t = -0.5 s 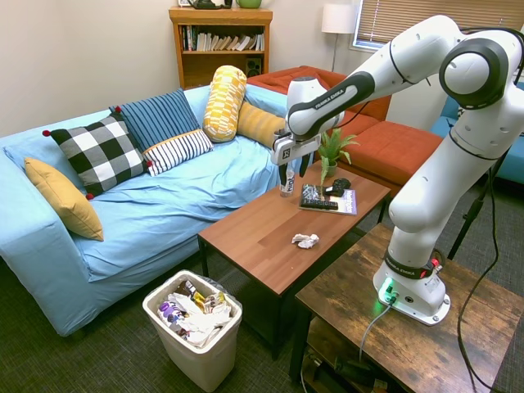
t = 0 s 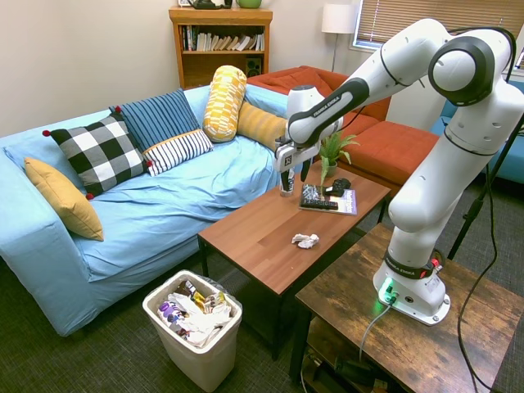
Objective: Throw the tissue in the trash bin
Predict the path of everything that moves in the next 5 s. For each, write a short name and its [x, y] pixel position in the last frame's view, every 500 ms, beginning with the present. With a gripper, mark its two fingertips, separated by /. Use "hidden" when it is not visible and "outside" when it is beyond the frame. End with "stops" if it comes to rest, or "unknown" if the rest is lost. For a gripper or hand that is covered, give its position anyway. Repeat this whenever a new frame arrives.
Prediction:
crumpled white tissue: [305, 241] [305, 241] [305, 241] [305, 241] [305, 241] [295, 239] [264, 234] [232, 229] [218, 259] [205, 292] [194, 321]
robot gripper: [286, 191]/[302, 181] [292, 211]/[307, 201] [299, 231]/[312, 220] [304, 247]/[315, 236] [302, 247]/[311, 238] [291, 246]/[298, 239] [261, 240]/[266, 234] [230, 235]/[235, 230] [213, 255]/[220, 248] [197, 276]/[207, 267] [183, 295]/[196, 283]

